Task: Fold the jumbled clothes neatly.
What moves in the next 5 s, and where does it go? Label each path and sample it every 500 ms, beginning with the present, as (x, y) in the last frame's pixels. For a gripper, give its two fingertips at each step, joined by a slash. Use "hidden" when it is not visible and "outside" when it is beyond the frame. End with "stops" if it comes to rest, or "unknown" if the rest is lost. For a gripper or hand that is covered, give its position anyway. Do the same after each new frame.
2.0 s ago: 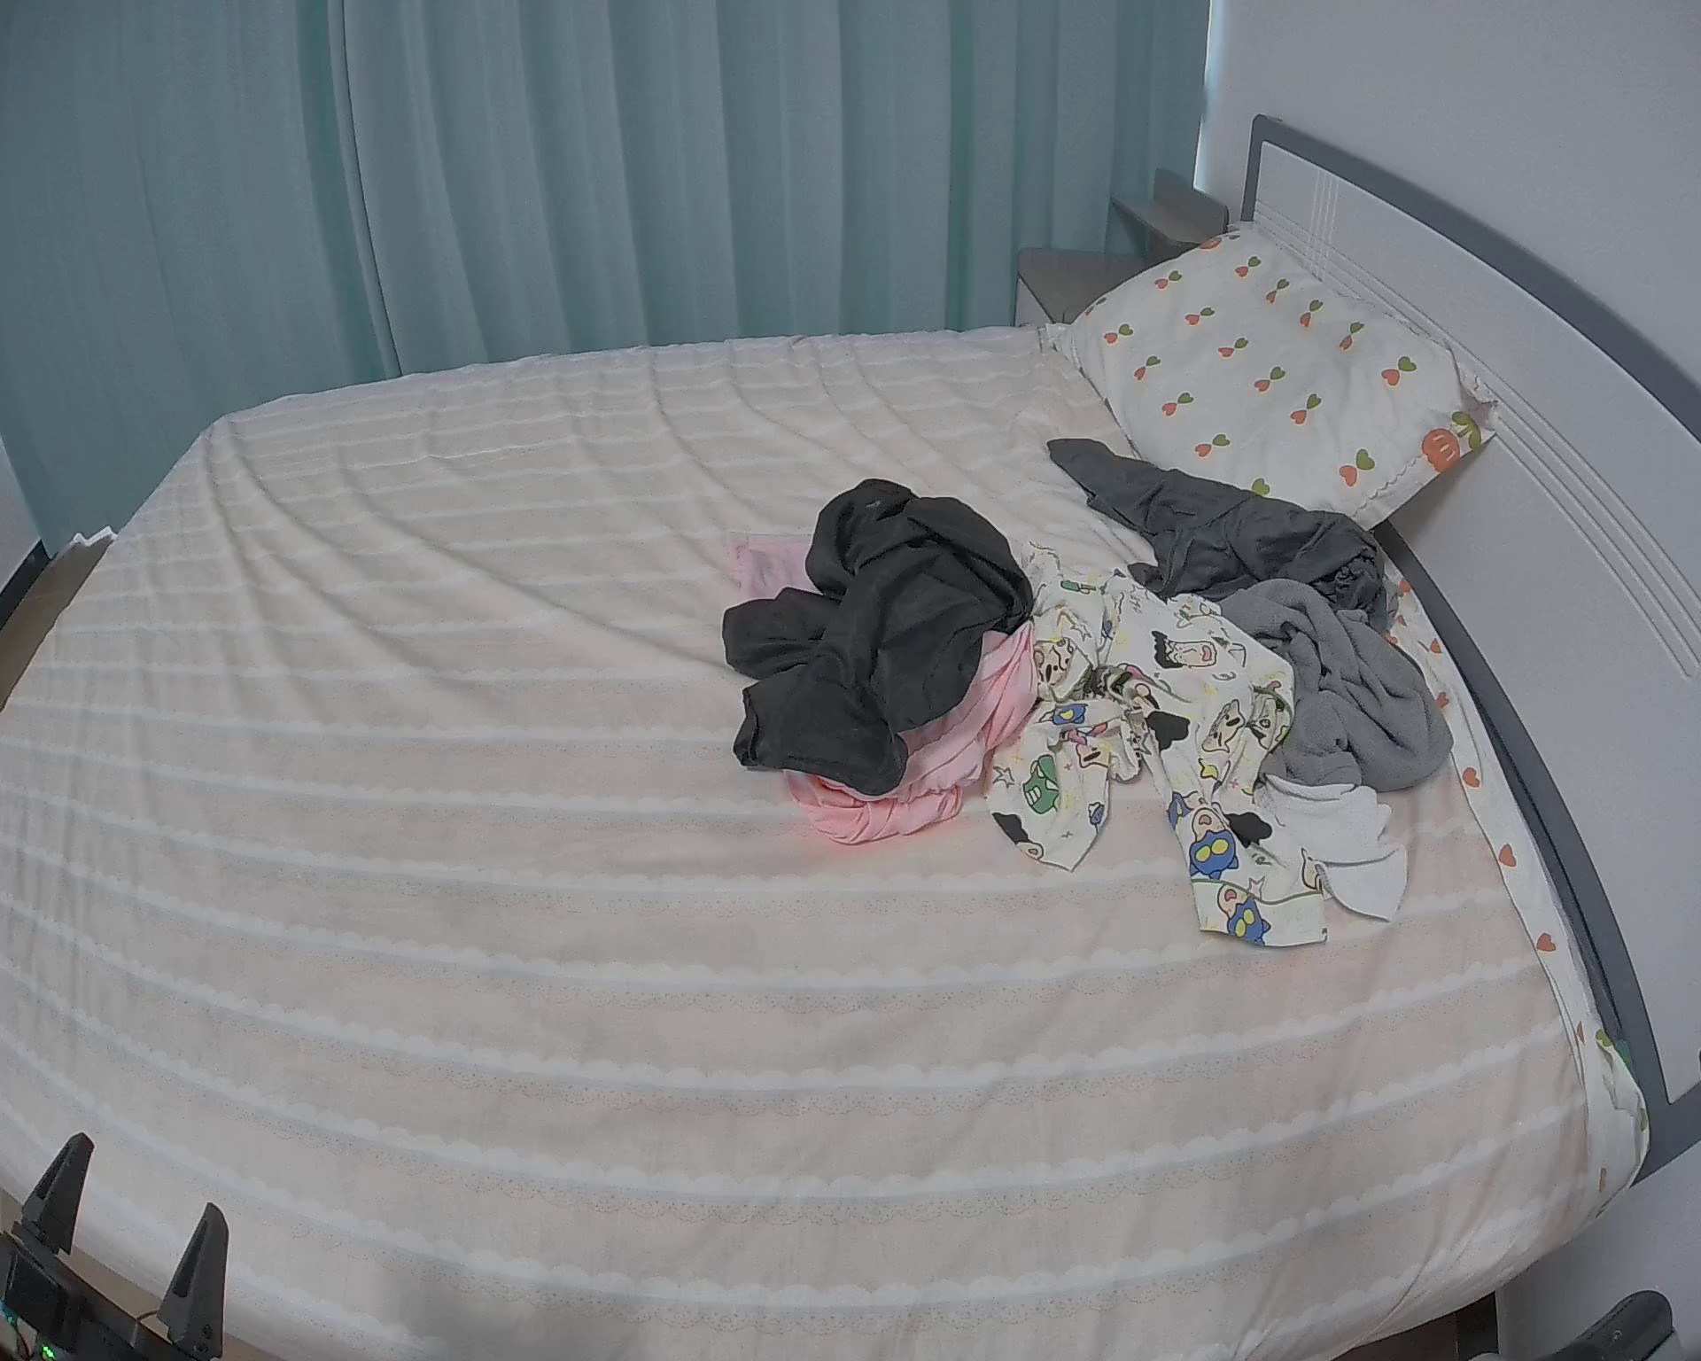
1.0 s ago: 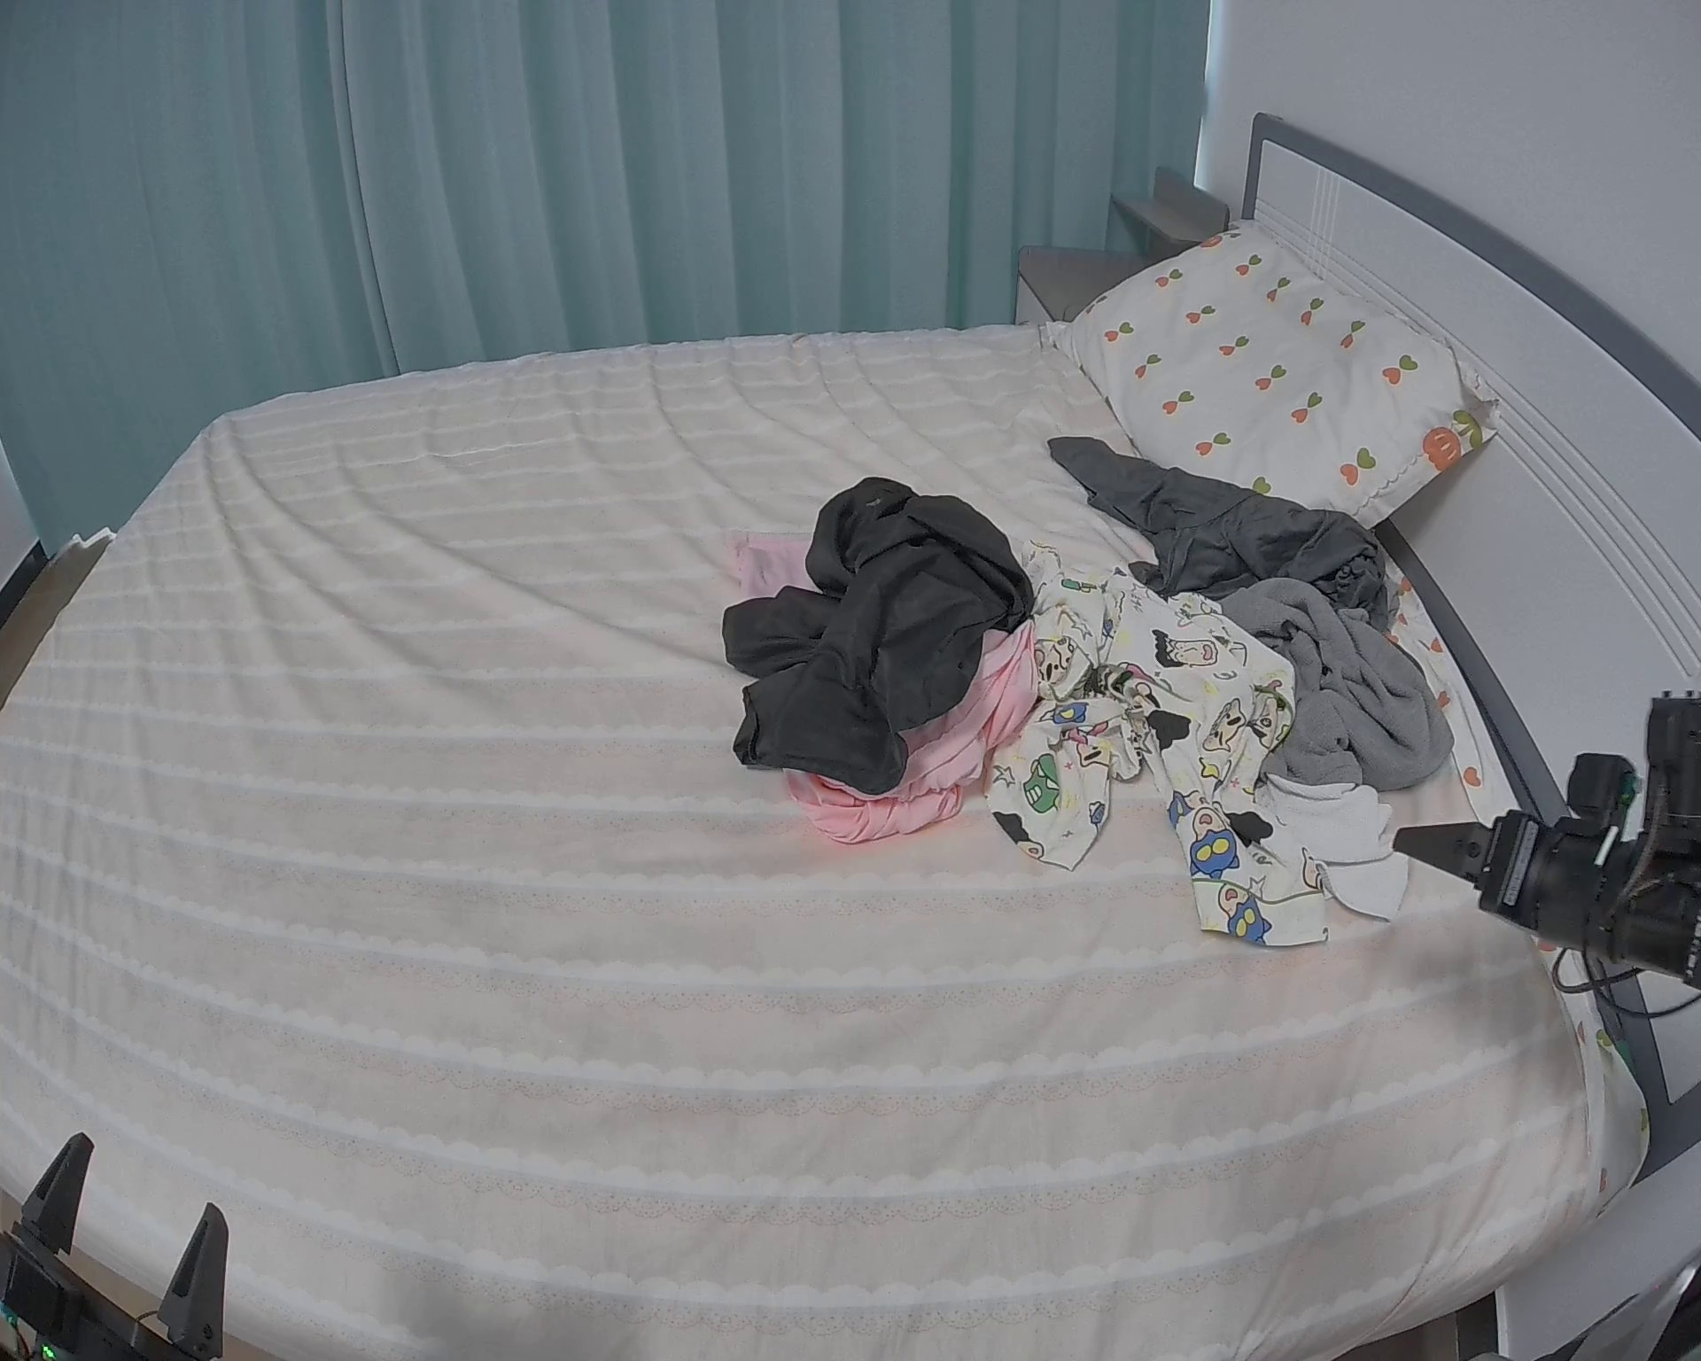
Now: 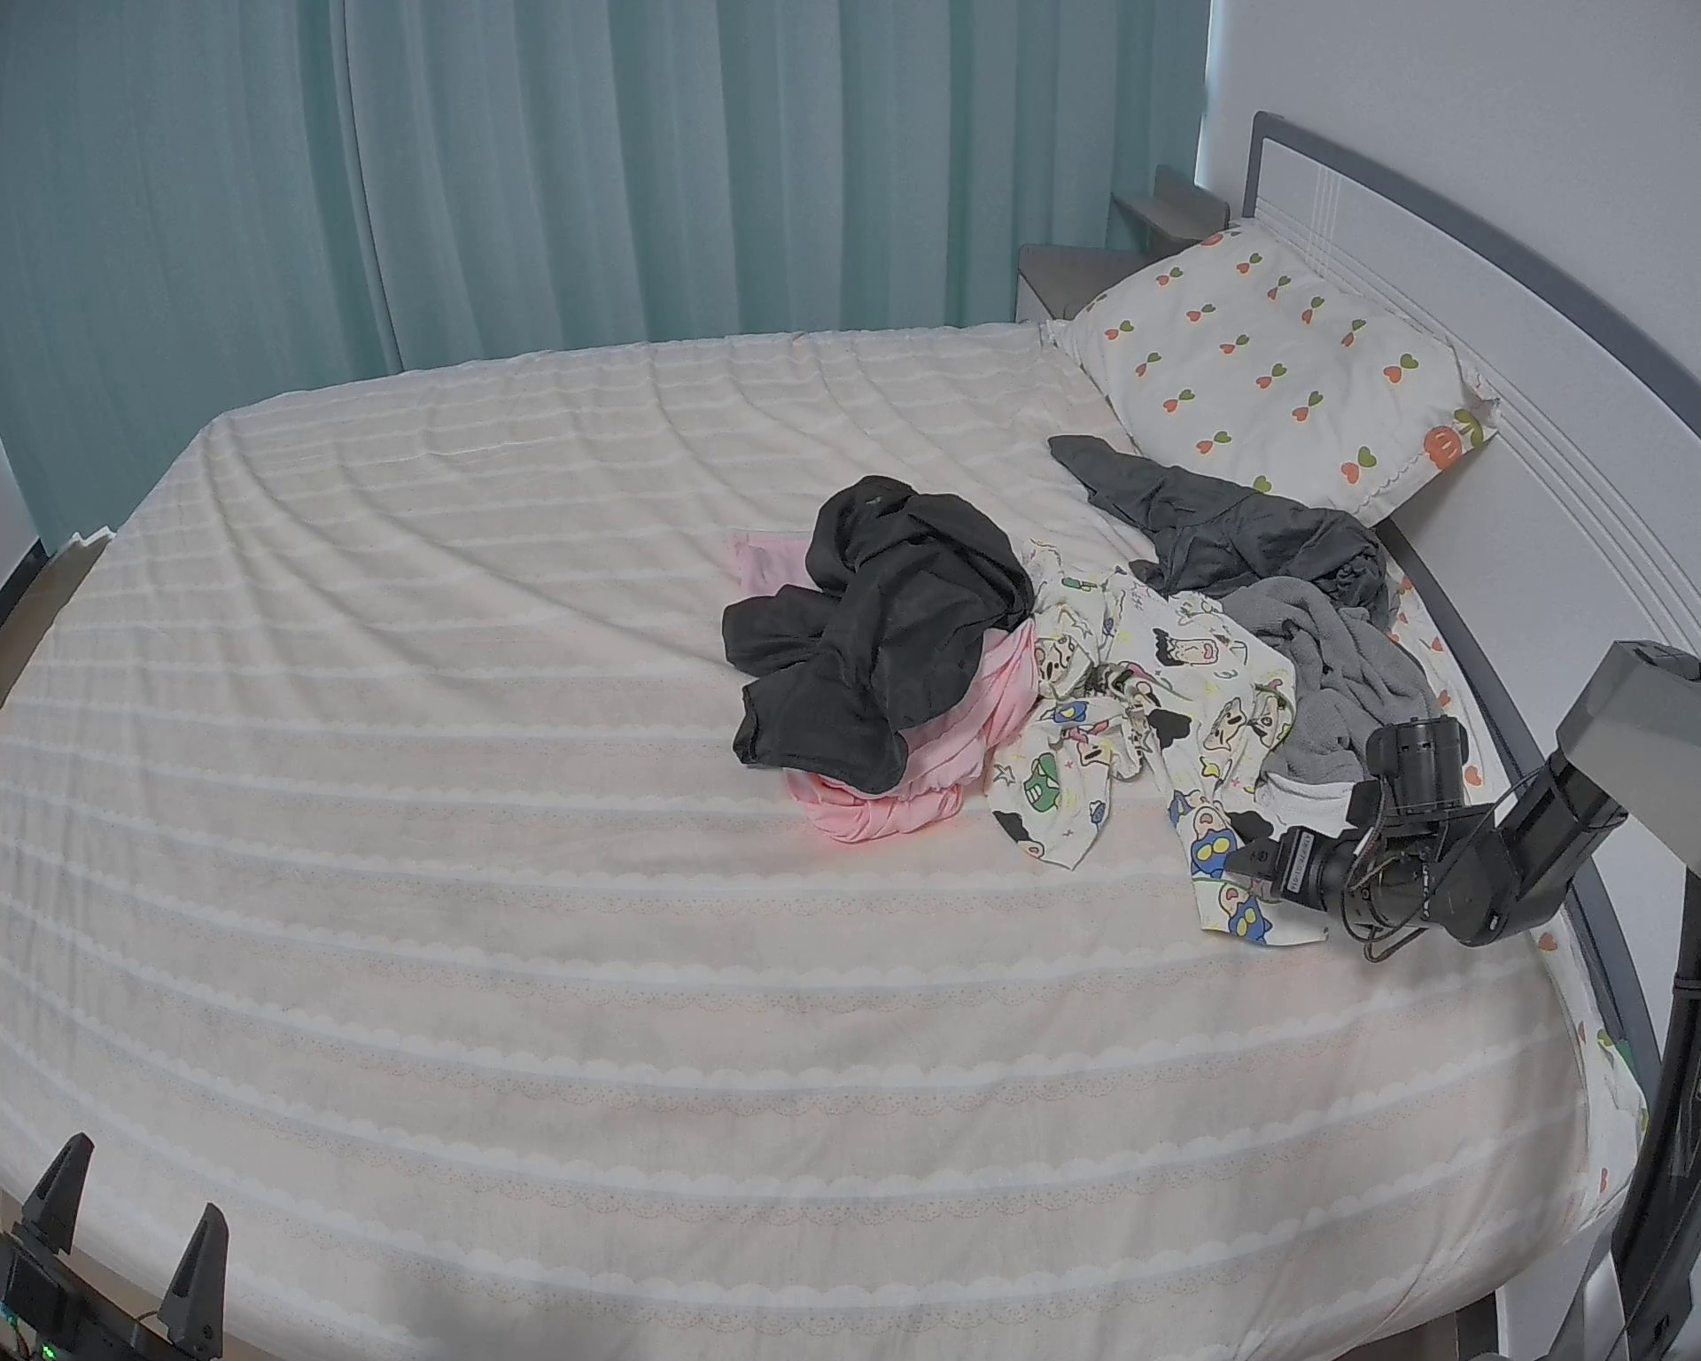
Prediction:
cartoon-print pajama shirt: (1159, 723) (1161, 725) (1173, 737) (1193, 754) (1201, 787) (1193, 867) stops
light gray and white garment: (1337, 734) (1337, 735) (1337, 742) (1337, 755) (1337, 771) stops
robot's right gripper: (1230, 864)/(1317, 897) (1233, 873)/(1262, 883) (1258, 895)/(1263, 897) (1326, 855)/(1330, 858) (1348, 884)/(1352, 886) (1250, 1019)/(1327, 1022) (1246, 982)/(1333, 970) (1246, 1080)/(1342, 1047) (1280, 1000)/(1379, 974) (1253, 945)/(1350, 929) (1193, 1004)/(1288, 974)

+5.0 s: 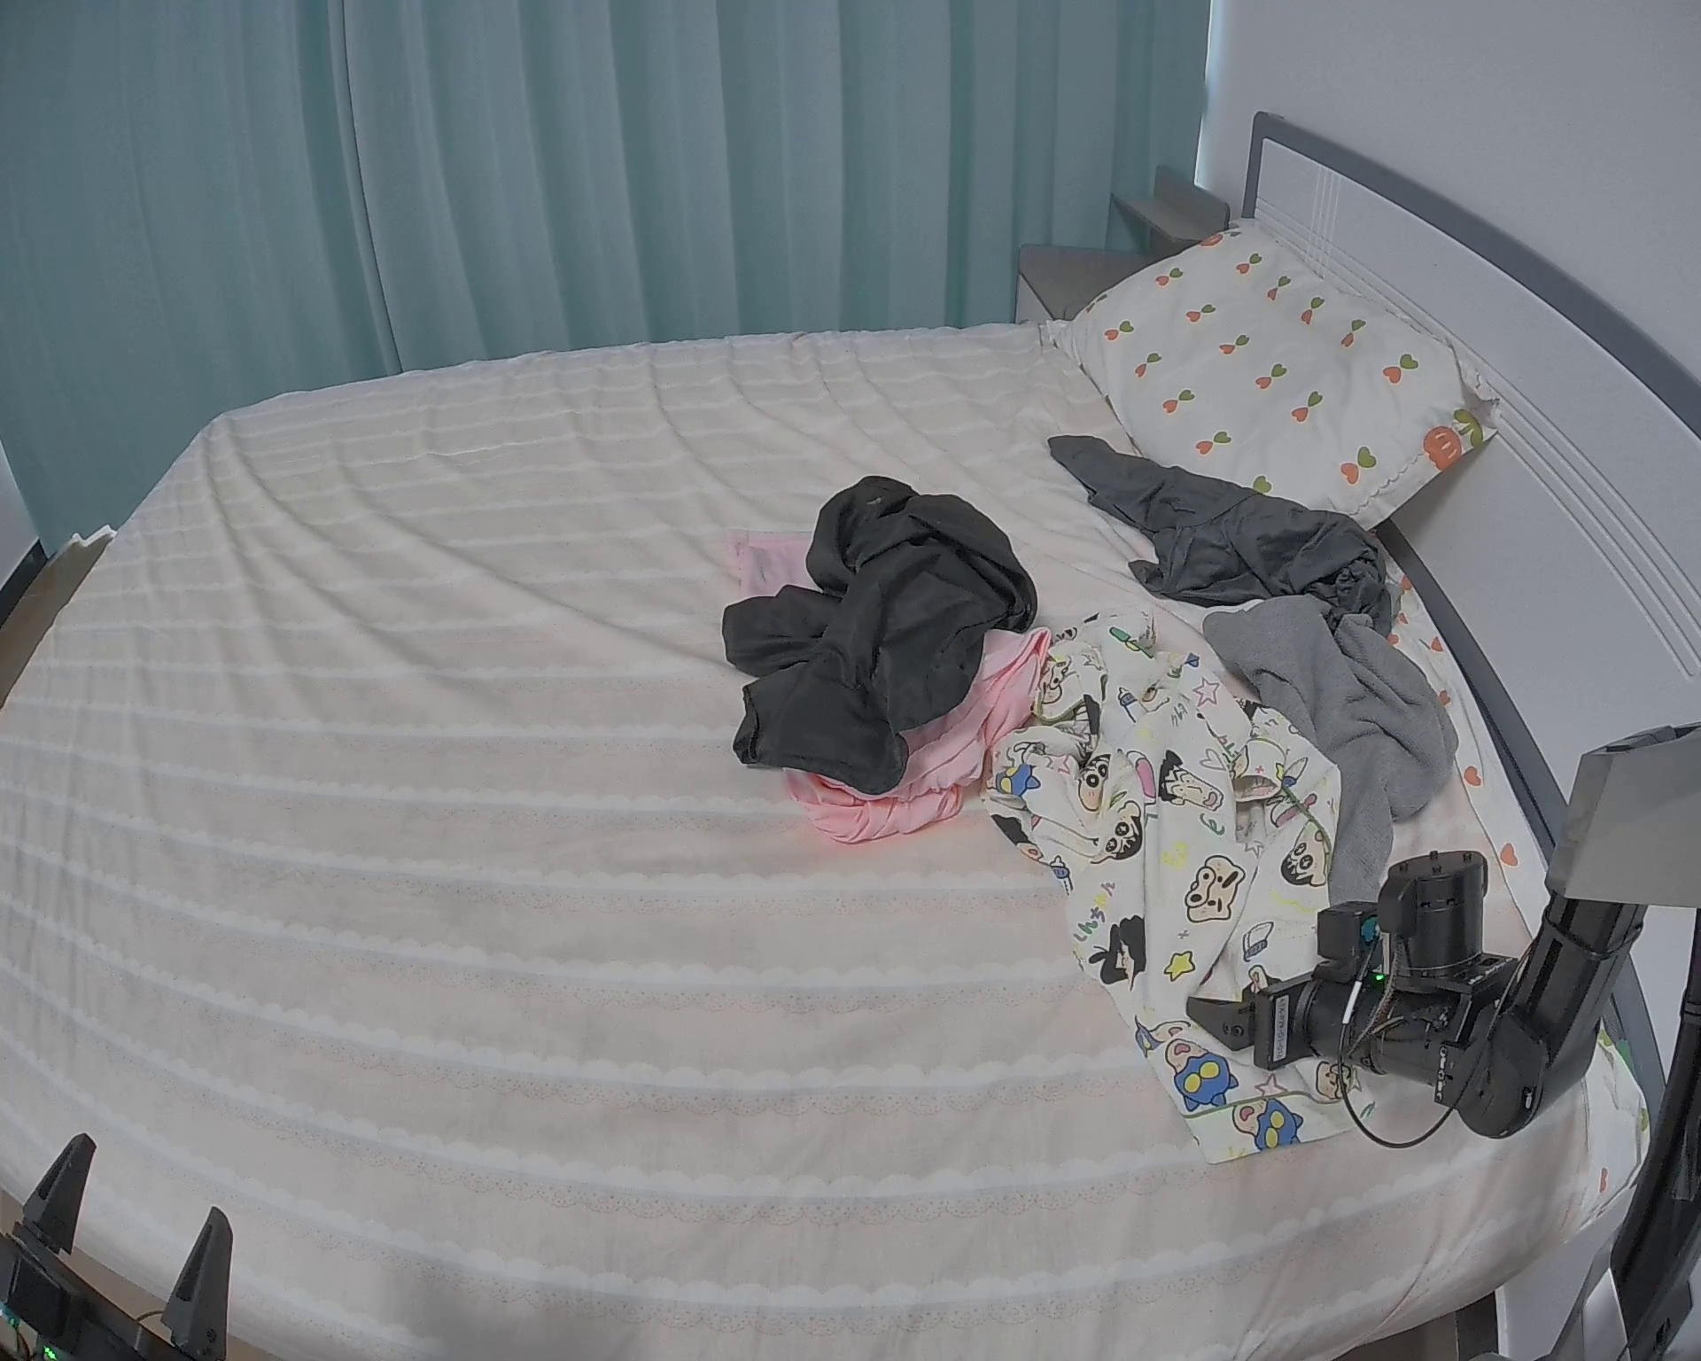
cartoon-print pajama shirt: (1191, 867) (1189, 863) (1204, 844) (1234, 804) (1259, 766) (1269, 755) (1279, 744) (1284, 750) (1247, 778) (1096, 787) (913, 734)
light gray and white garment: (1334, 776) (1334, 776) (1333, 771) (1328, 763) (1318, 770) (1303, 795) (1289, 819) (1284, 827) (1269, 852) (1238, 904) (1212, 933)
dark gray garment: (1233, 534) (1233, 534) (1235, 536) (1236, 539) (1237, 545) (1239, 551) (1241, 557) (1242, 559) (1244, 562) stops
robot's left gripper: (92, 1141)/(216, 1211) (92, 1141)/(215, 1210) (47, 1094)/(155, 1169) (122, 918)/(223, 1044) (487, 966)/(600, 1090) (801, 909)/(951, 972) (927, 847)/(1080, 882) (930, 836)/(1069, 874) (965, 769)/(970, 770) (831, 489)/(837, 488) (802, 390)/(808, 388)
robot's right gripper: (1193, 1004)/(1288, 974) (1249, 941)/(1255, 940) (1284, 880)/(1289, 880) (1303, 727)/(1306, 729) (1355, 563)/(1356, 568) (1378, 501)/(1377, 507) (1352, 473)/(1350, 480) (1363, 469)/(1361, 476) (1369, 545)/(1368, 552) (1310, 738)/(1312, 741) (1268, 828)/(1328, 868)

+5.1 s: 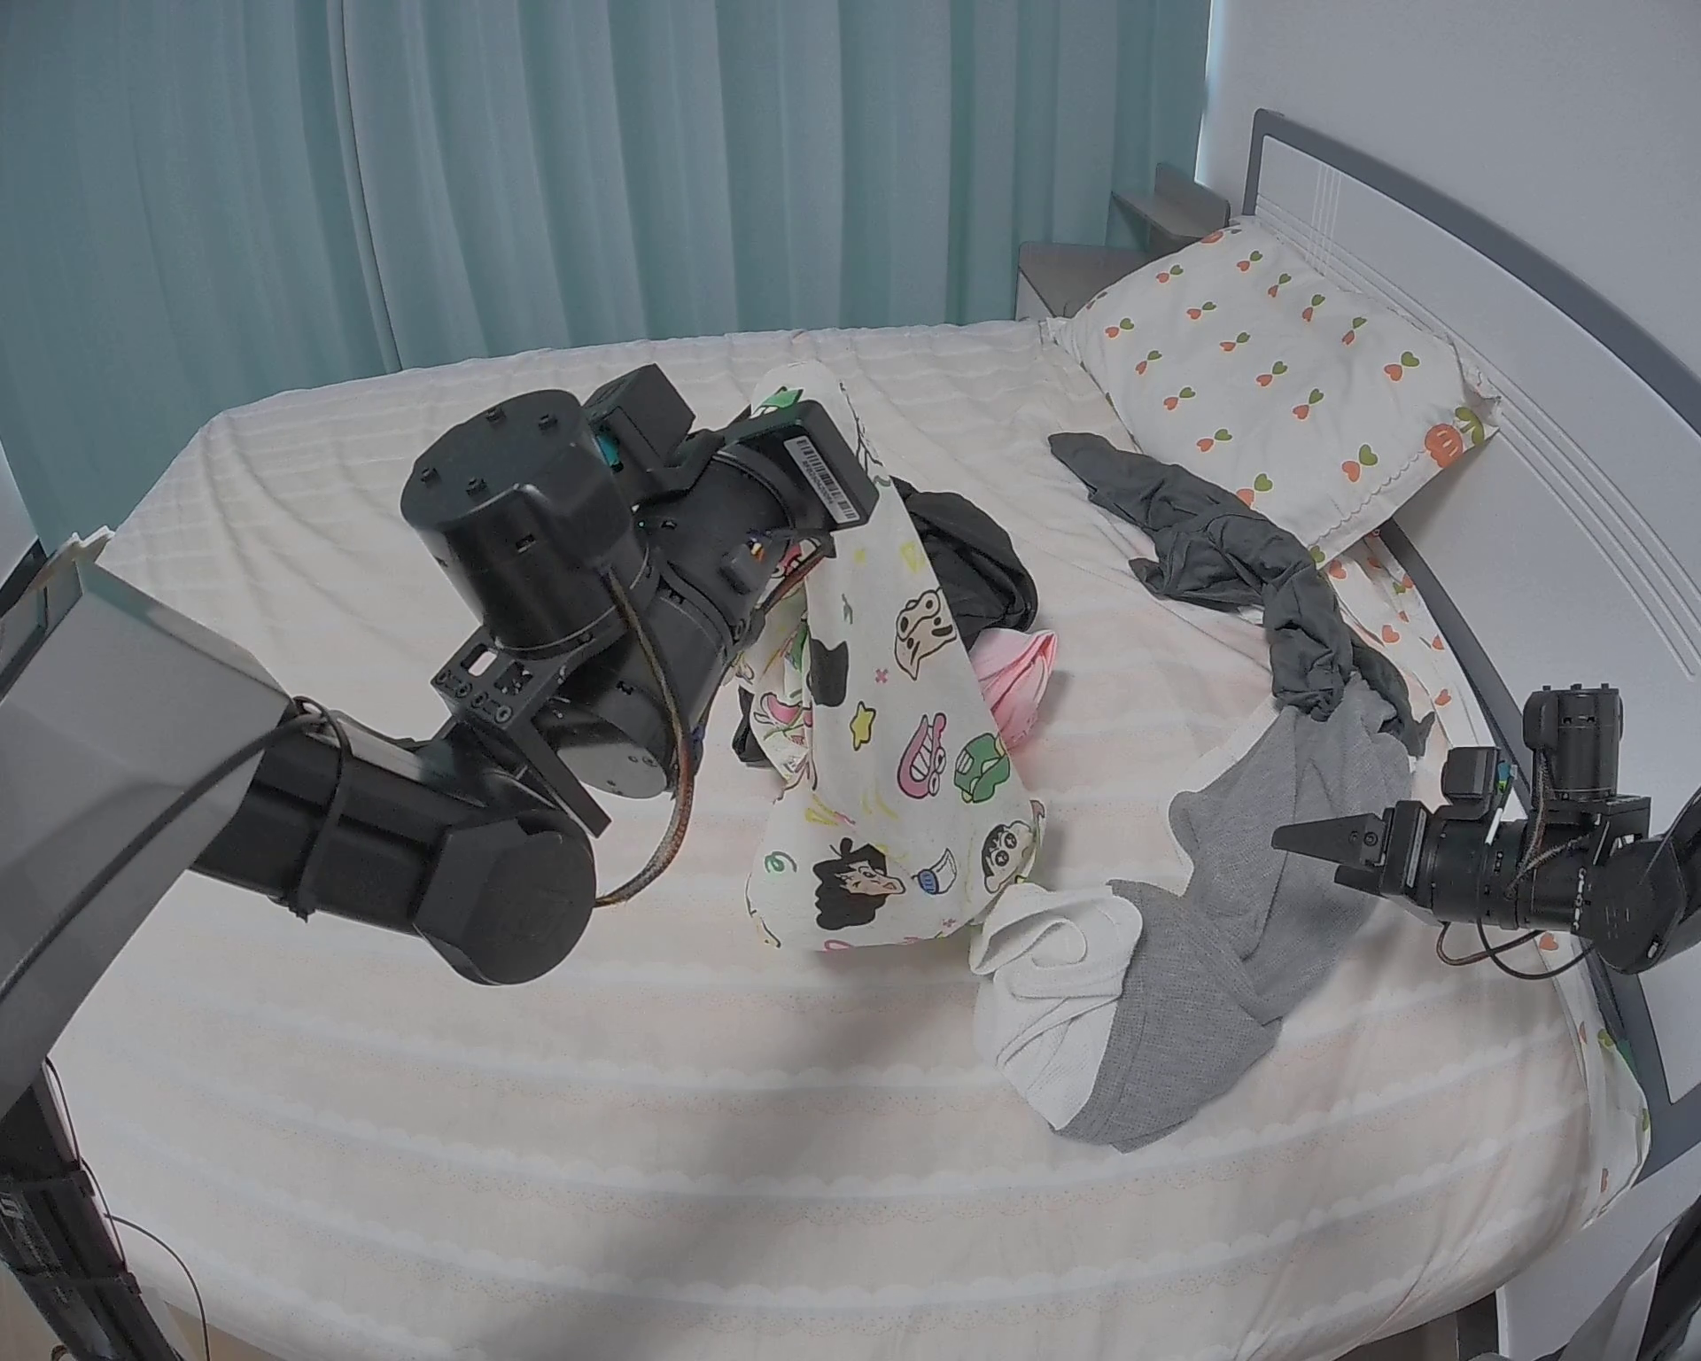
cartoon-print pajama shirt: (877, 723) (856, 680) (825, 637) (841, 661) (847, 697) (851, 727) (846, 746) (888, 744) (881, 739) (869, 758) (864, 771)
light gray and white garment: (1207, 938) (1207, 938) (1207, 938) (1207, 938) (1207, 938) (1207, 938) (1207, 938) (1210, 937) (1254, 928) (1340, 909) (1406, 888)
dark gray garment: (1249, 571) (1249, 571) (1249, 571) (1249, 571) (1249, 571) (1249, 571) (1249, 571) (1251, 571) (1278, 570) (1331, 567) (1377, 562)
robot's left gripper: (799, 383)/(805, 381) (763, 316)/(769, 313) (731, 253)/(738, 250) (757, 261)/(763, 257) (801, 330)/(808, 327) (769, 390)/(776, 387) (569, 393)/(576, 390) (470, 430)/(476, 427) (447, 445)/(454, 442) (428, 473)/(435, 470) (414, 492)/(420, 490)
robot's right gripper: (1276, 840)/(1337, 876) (1118, 985)/(1190, 1001) (870, 959)/(994, 985) (718, 906)/(855, 943) (766, 838)/(886, 883) (880, 862)/(886, 864) (1050, 831)/(1055, 833) (1256, 759)/(1256, 762) (1271, 746)/(1271, 749) (1264, 734)/(1264, 737) (1244, 718)/(1244, 720)

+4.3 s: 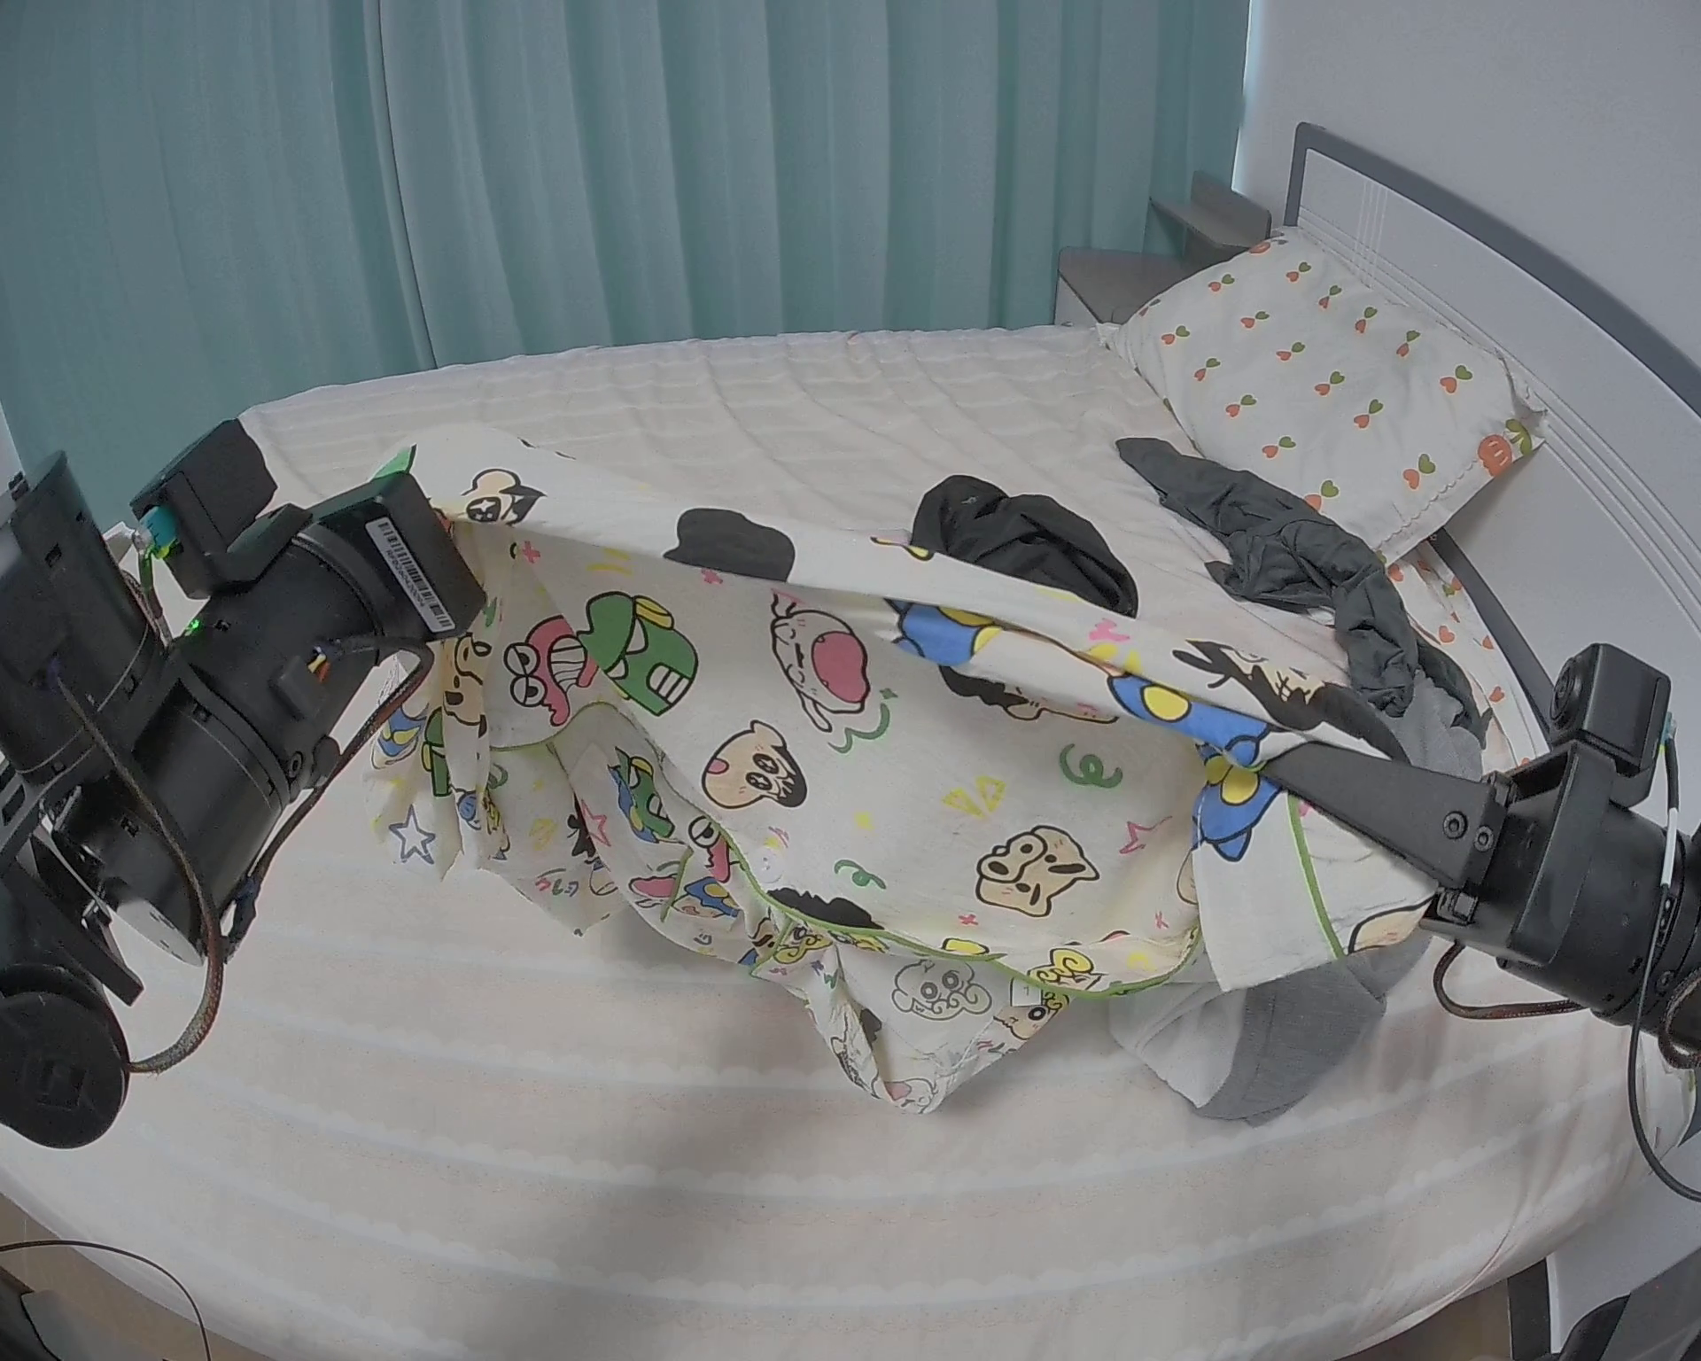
cartoon-print pajama shirt: (872, 752) (866, 766) (860, 779) (856, 792) (851, 772) (830, 726) (829, 781) (846, 904) (850, 972) (835, 957) (831, 939)
light gray and white garment: (1313, 917) (1379, 896) (1446, 875) (1499, 859) (1486, 825) (1476, 793) stops
dark gray garment: (1313, 569) (1359, 564) (1404, 559) (1441, 556) (1428, 538) (1418, 522) stops
robot's left gripper: (434, 453)/(440, 450) (418, 487)/(425, 484) (402, 507)/(409, 505) (387, 546)/(393, 544) (381, 549)/(388, 547) (283, 462)/(288, 459) (268, 644)/(273, 644) (213, 812)/(217, 816) (228, 933)/(231, 936) (355, 820)/(360, 820) (568, 735)/(574, 734)
robot's right gripper: (1267, 745)/(1266, 747) (1253, 721)/(1253, 724) (1227, 711)/(1227, 714) (1213, 701)/(1214, 704) (1223, 688)/(1224, 691) (1338, 509)/(1335, 515) (1444, 447)/(1439, 454) (1544, 570)/(1535, 575) (1587, 710)/(1577, 713) (1397, 675)/(1395, 679) (1134, 653)/(1137, 656)

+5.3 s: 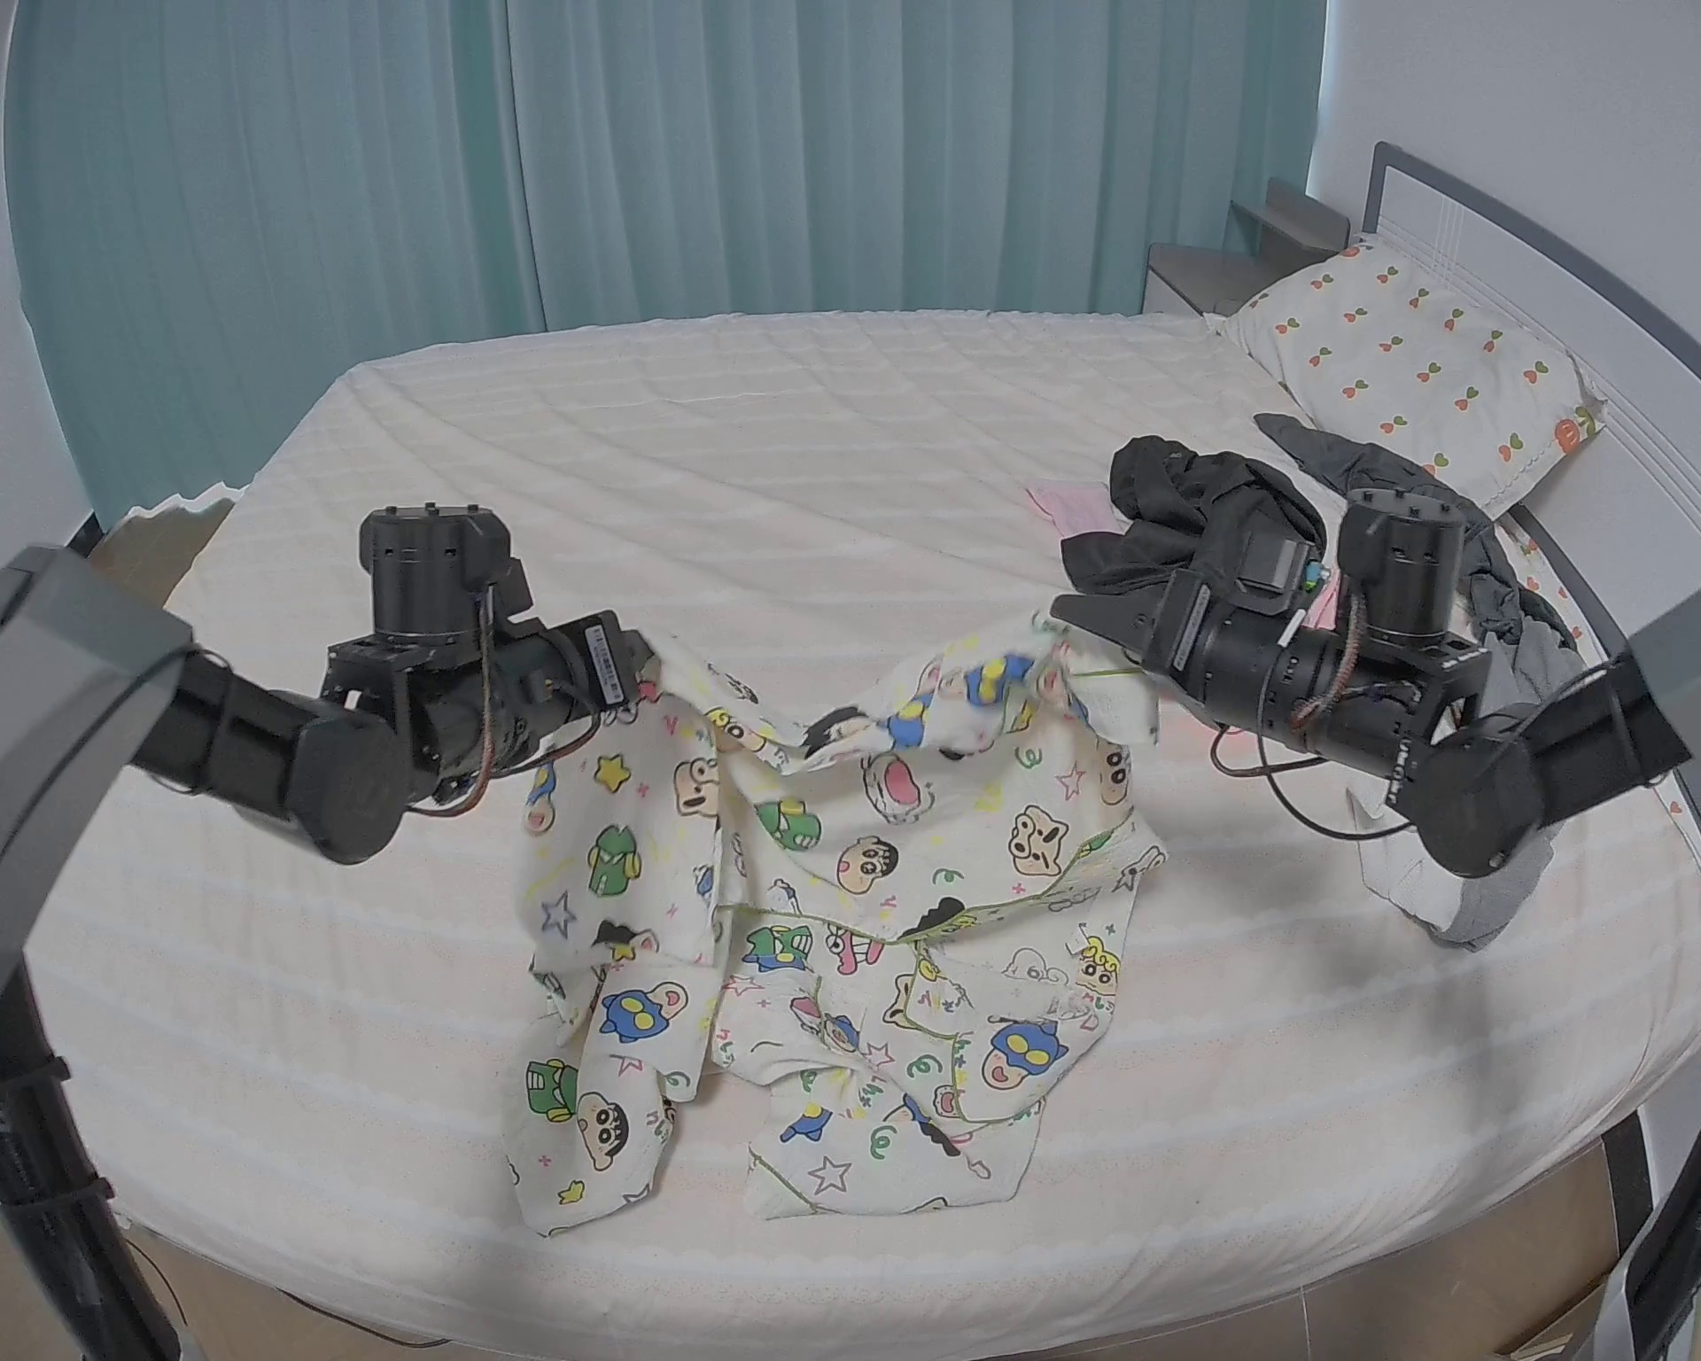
robot's left gripper: (578, 665)/(650, 643) (481, 594)/(578, 545) (462, 595)/(553, 540) (485, 786)/(577, 723) (535, 891)/(609, 806) (542, 917)/(615, 831) (513, 898)/(599, 827) (501, 901)/(592, 838) (504, 914)/(597, 852) (486, 904)/(582, 848) (397, 866)/(498, 826)
robot's right gripper: (1059, 608)/(1087, 632) (1084, 595)/(1154, 653) (1121, 710)/(1191, 764) (1116, 822)/(1184, 870) (1074, 895)/(1154, 930) (1053, 904)/(1103, 921) (1124, 892)/(1128, 894) (1198, 878)/(1202, 879) (1055, 898)/(1142, 926) (1108, 912)/(1112, 914) (1221, 831)/(1225, 832)

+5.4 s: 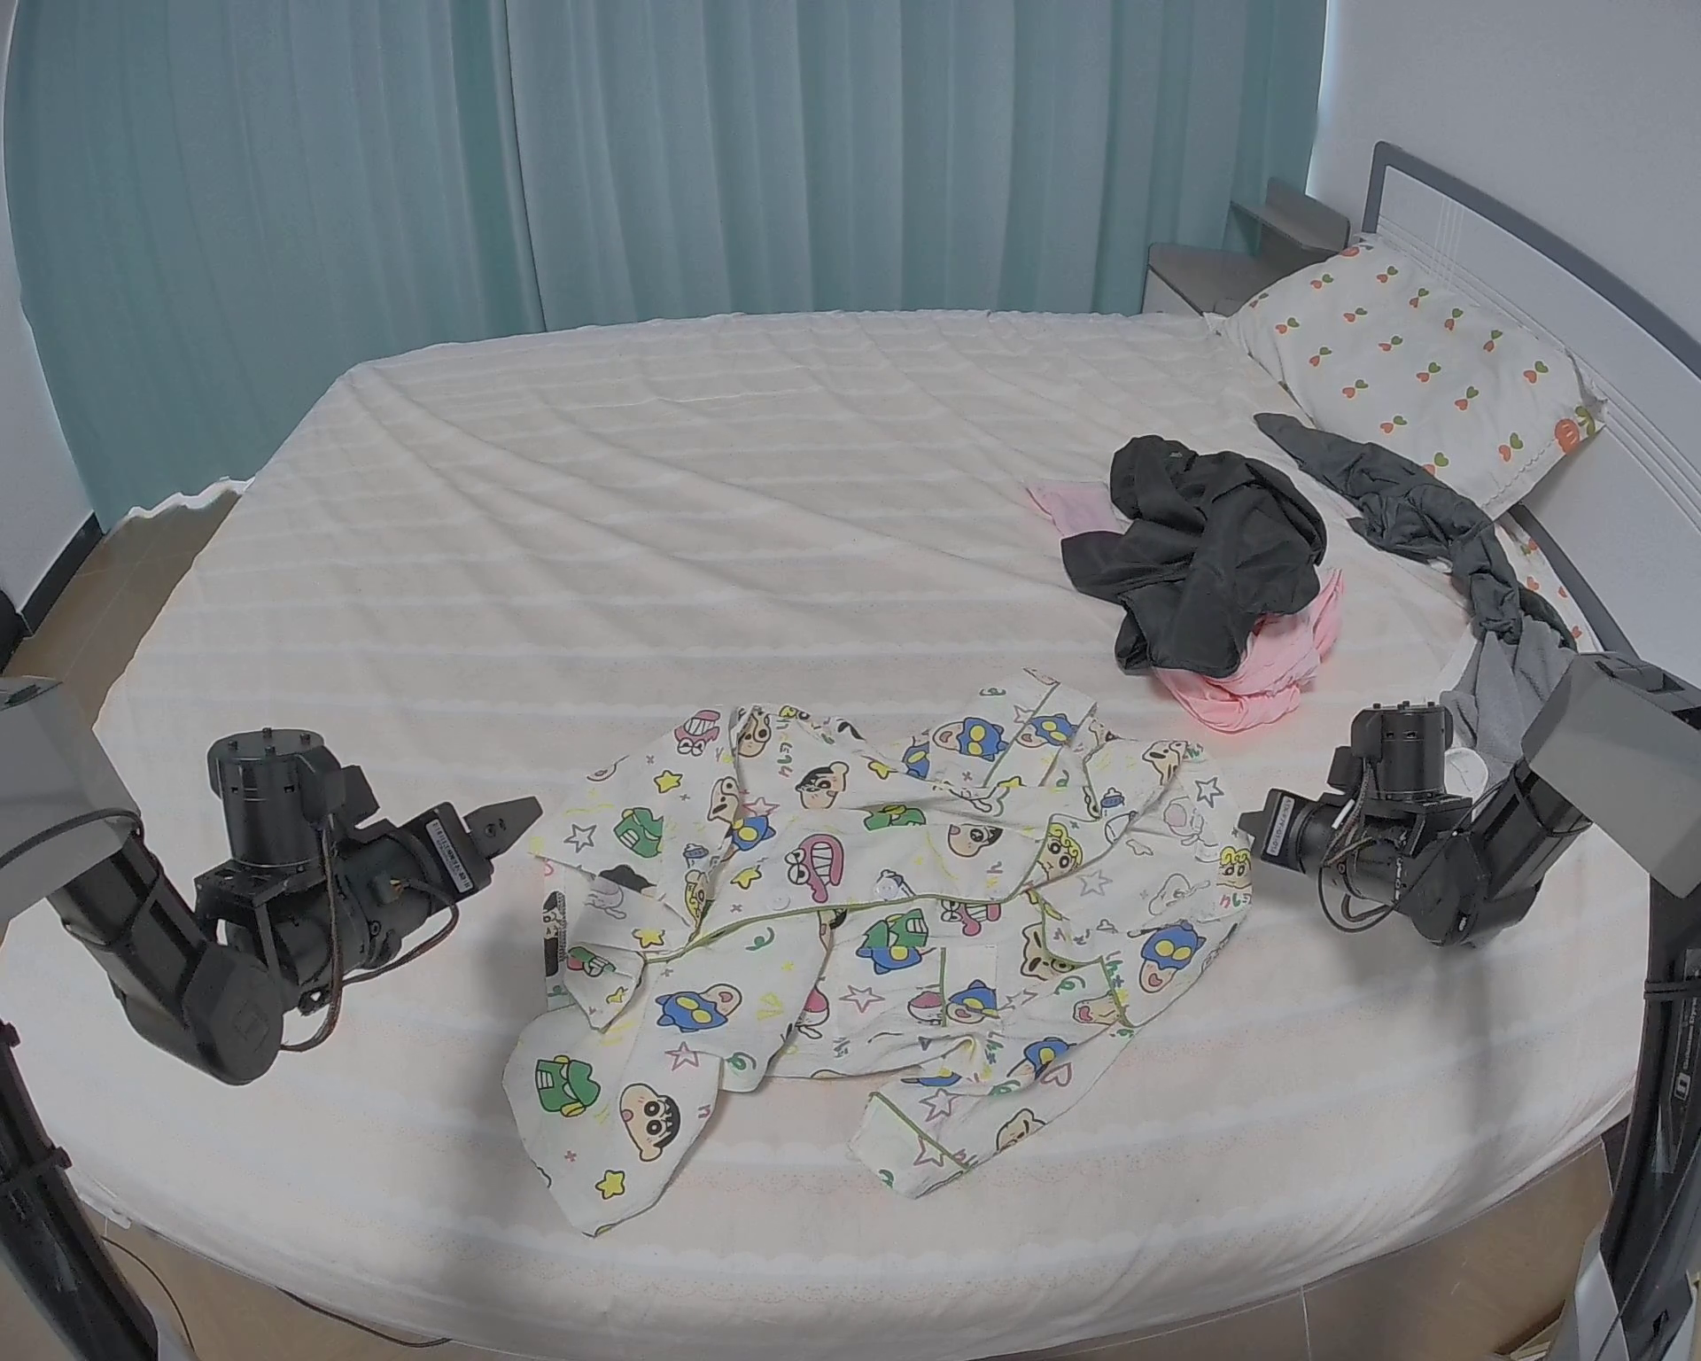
robot's left gripper: (437, 858)/(531, 807) (533, 859)/(618, 781) (574, 884)/(657, 806) (589, 852)/(650, 795) (584, 753)/(587, 749) (508, 627)/(510, 623) (478, 870)/(531, 808) (463, 795)/(512, 709) (455, 592)/(510, 492) (415, 587)/(489, 517) (478, 861)/(572, 823)
robot's right gripper: (1242, 822)/(1273, 833) (1262, 774)/(1333, 832) (1281, 783)/(1341, 846) (1275, 792)/(1336, 854) (1259, 812)/(1322, 871) (1254, 809)/(1316, 864) (1241, 833)/(1305, 884) stops

